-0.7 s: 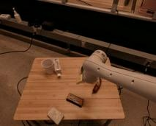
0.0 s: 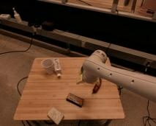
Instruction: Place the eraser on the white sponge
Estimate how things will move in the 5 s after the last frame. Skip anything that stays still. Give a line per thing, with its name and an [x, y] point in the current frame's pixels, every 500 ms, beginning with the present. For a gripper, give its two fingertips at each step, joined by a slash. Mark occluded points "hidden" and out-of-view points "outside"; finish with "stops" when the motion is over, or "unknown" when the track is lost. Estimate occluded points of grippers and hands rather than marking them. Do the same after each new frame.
robot's right gripper: [97, 85]/[79, 84] [97, 85]/[79, 84] [97, 85]/[79, 84] [97, 85]/[79, 84] [87, 86]/[71, 90] [83, 87]/[69, 94] [80, 89]/[68, 98] [79, 91]/[68, 102] [76, 94]/[65, 107] [75, 99]/[70, 105] [74, 96]/[70, 101]

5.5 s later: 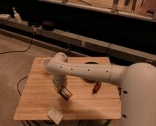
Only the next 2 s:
black and orange eraser: [65, 93] [57, 96] [53, 100] [53, 106] [52, 111]
robot's right gripper: [64, 89]/[59, 93] [55, 91]/[49, 96] [51, 98]/[45, 103] [51, 104]/[45, 109] [55, 105]/[44, 114]

